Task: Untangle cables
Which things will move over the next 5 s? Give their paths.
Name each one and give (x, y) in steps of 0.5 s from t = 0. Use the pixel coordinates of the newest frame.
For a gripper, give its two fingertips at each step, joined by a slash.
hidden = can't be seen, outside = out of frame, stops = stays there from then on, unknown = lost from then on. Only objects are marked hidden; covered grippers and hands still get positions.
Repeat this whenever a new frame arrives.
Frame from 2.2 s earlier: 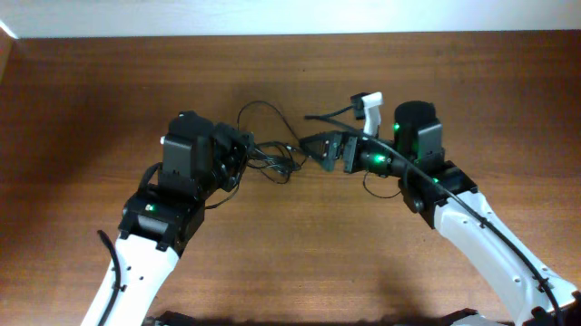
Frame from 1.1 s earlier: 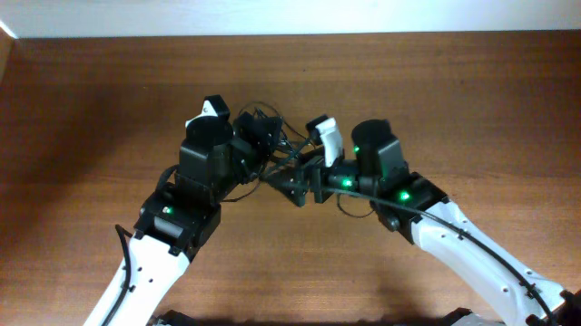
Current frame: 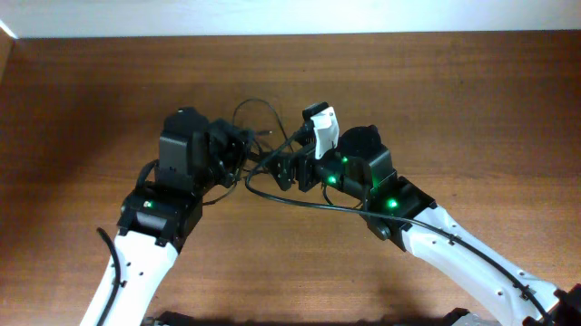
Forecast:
thin black cable: (268, 158) (262, 158) (255, 158) (267, 164) (273, 164) (281, 164) (290, 165) (220, 120) (215, 143) (235, 155) (260, 156)
black USB cable with silver plug: (259, 136) (254, 135) (250, 135) (252, 135) (255, 134) (259, 134) (262, 134) (195, 109) (174, 118) (189, 124) (223, 126)
coiled black USB cable: (254, 152) (246, 150) (239, 149) (243, 151) (250, 150) (257, 147) (264, 145) (203, 116) (187, 134) (205, 143) (235, 143)
robot's left gripper: (249, 132)/(249, 132) (275, 114)/(275, 114) (211, 104)/(211, 104) (229, 123)/(229, 123) (247, 121)/(247, 121) (265, 123)/(265, 123) (279, 114)/(279, 114) (146, 73)/(146, 73) (149, 89)/(149, 89) (194, 97)/(194, 97) (233, 88)/(233, 88)
robot's right gripper: (262, 155)/(293, 136) (273, 168)/(305, 153) (280, 175)/(309, 163) (265, 144)/(294, 127) (260, 149)/(282, 132) (265, 147)/(272, 140) (281, 156)/(281, 155) (292, 181)/(292, 181) (266, 171)/(297, 154) (263, 172)/(294, 144) (271, 171)/(281, 160)

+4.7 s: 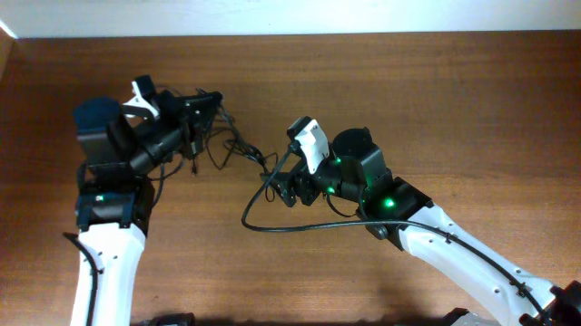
thin black cable: (250, 158) (264, 154) (262, 152) (246, 153) (257, 159) (273, 163) (287, 163) (294, 168) (294, 171) (291, 168) (294, 166)
black USB cable with silver plug: (204, 125) (226, 127) (216, 127) (213, 128) (220, 125) (233, 122) (250, 123) (252, 126) (240, 130) stops
coiled black USB cable: (221, 144) (239, 143) (235, 149) (228, 149) (236, 145) (249, 140) (264, 137) (266, 143) (256, 149) stops
robot's left gripper: (219, 97)/(219, 97) (236, 89)/(236, 89) (193, 129)/(194, 127) (166, 147)/(166, 146) (191, 116)/(191, 116) (230, 100)/(230, 100) (262, 96)/(262, 96) (247, 104)/(247, 103) (188, 152)/(189, 148) (187, 159)/(189, 153) (210, 137)/(211, 119)
robot's right gripper: (263, 175)/(287, 149) (276, 167)/(277, 166) (278, 146)/(278, 146) (293, 130)/(294, 130) (280, 156)/(312, 129) (288, 153)/(307, 137) (288, 158)/(297, 148) (291, 153)/(291, 153) (285, 136)/(285, 136) (284, 129)/(284, 129) (294, 130)/(294, 130)

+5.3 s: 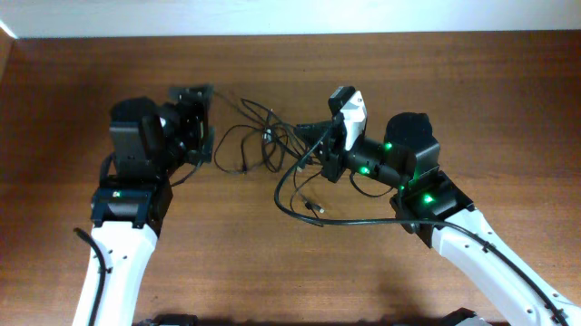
thin black cable: (299, 165) (297, 167) (299, 171) (300, 175) (290, 181) (281, 186) (273, 191) stops
black USB cable with silver plug: (246, 129) (242, 132) (247, 132) (246, 135) (226, 146) (205, 157) (189, 167) stops
coiled black USB cable: (258, 146) (259, 151) (264, 154) (263, 159) (237, 174) (210, 189) (189, 201) stops
robot's left gripper: (210, 128)/(209, 90) (231, 150)/(239, 115) (260, 159)/(269, 138) (245, 145)/(246, 144) (183, 138)/(183, 138) (127, 176)/(123, 134) (122, 217)/(130, 170) stops
robot's right gripper: (297, 129)/(297, 129) (287, 140)/(287, 140) (284, 139)/(284, 139) (284, 139)/(284, 139) (319, 167)/(322, 166) (308, 179)/(343, 164) (311, 211)/(345, 199) (298, 211)/(323, 193) (299, 209)/(314, 181) (293, 210)/(300, 181) (294, 203)/(294, 203)

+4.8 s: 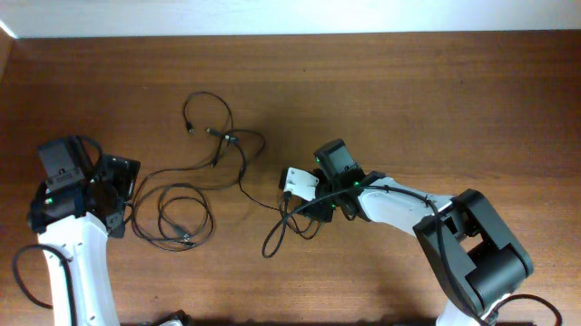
thin black cable: (273, 191) (274, 184) (337, 146) (354, 149) (353, 122) (352, 119) (355, 113) (356, 89) (378, 99) (414, 130) (424, 149)
black USB cable with silver plug: (189, 167) (189, 167) (208, 156) (218, 152) (218, 152) (218, 152) (218, 152) (203, 152) (201, 152) (207, 151) (211, 150)
coiled black USB cable: (189, 201) (189, 201) (212, 200) (226, 203) (226, 203) (226, 203) (226, 203) (209, 197) (211, 203) (227, 216) (237, 223)
robot's left gripper: (120, 218)/(131, 171) (120, 218)/(131, 171) (120, 217)/(131, 171) (122, 211)/(137, 166) (222, 146)/(260, 148) (299, 143)/(317, 188) (316, 152)/(325, 179) (291, 147)/(293, 152) (201, 130)/(223, 146) (231, 124)/(261, 149) (273, 142)/(296, 169)
robot's right gripper: (294, 211)/(298, 191) (305, 167)/(305, 167) (441, 87)/(441, 87) (444, 91)/(444, 91) (423, 48)/(423, 48) (416, 46)/(416, 46) (416, 40)/(416, 40) (437, 29)/(437, 29) (438, 29)/(438, 29) (464, 35)/(464, 35) (509, 21)/(509, 21)

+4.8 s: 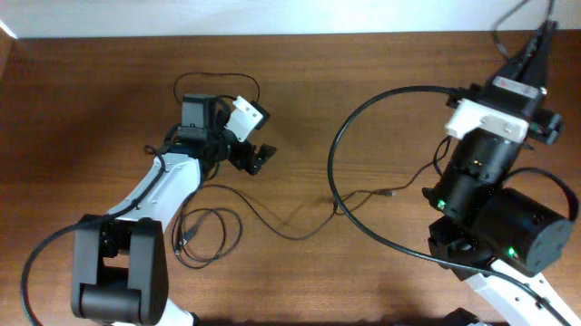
thin black cable: (436, 149) (405, 149) (419, 139) (438, 129) (438, 135) (447, 159) (437, 163) (427, 167) stops
black USB cable with silver plug: (211, 150) (211, 150) (211, 150) (211, 150) (197, 155) (140, 173) (137, 175) (134, 178) stops
coiled black USB cable: (237, 224) (238, 223) (237, 220) (235, 217) (218, 213) (158, 207) (157, 209) stops
robot's left gripper: (246, 124)/(274, 150) (273, 155)/(298, 176) (291, 168)/(319, 198) (315, 193)/(338, 217) (305, 192)/(305, 192) (182, 164)/(186, 163) (215, 150)/(250, 157) (316, 177)/(343, 202) (346, 200)/(382, 216) (345, 206)/(382, 212) (326, 199)/(366, 205)
robot's right gripper: (546, 25)/(546, 25) (497, 26)/(497, 26) (579, 17)/(579, 17) (579, 17)/(579, 17) (571, 17)/(571, 17) (571, 17)/(571, 17) (525, 25)/(525, 25) (493, 36)/(493, 36) stops

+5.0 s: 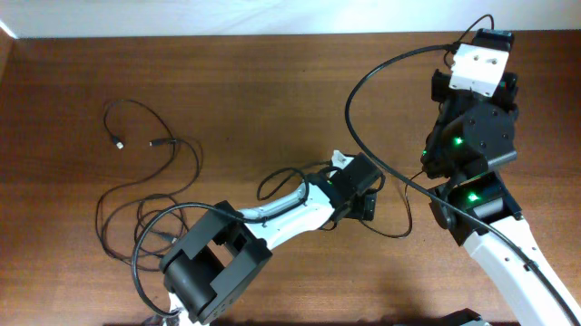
thin black cable: (425, 168) (425, 168) (418, 168) (437, 157) (456, 147) (464, 147) (458, 156) (449, 154) stops
robot's left gripper: (326, 199)/(366, 205) (323, 194)/(363, 202) (343, 197)/(344, 198) (302, 166)/(302, 166) (298, 127)/(298, 127) (307, 113)/(307, 113) (309, 136)/(314, 130) (262, 131)/(294, 108) (198, 180)/(235, 160) (135, 182)/(163, 150) (111, 182)/(135, 147)
robot's right gripper: (492, 37)/(492, 37) (492, 37)/(492, 37) (489, 40)/(489, 40) (515, 62)/(515, 62) (577, 95)/(577, 95) outside outside outside (454, 99)/(494, 109) (312, 139)/(347, 127) (271, 171)/(304, 153)

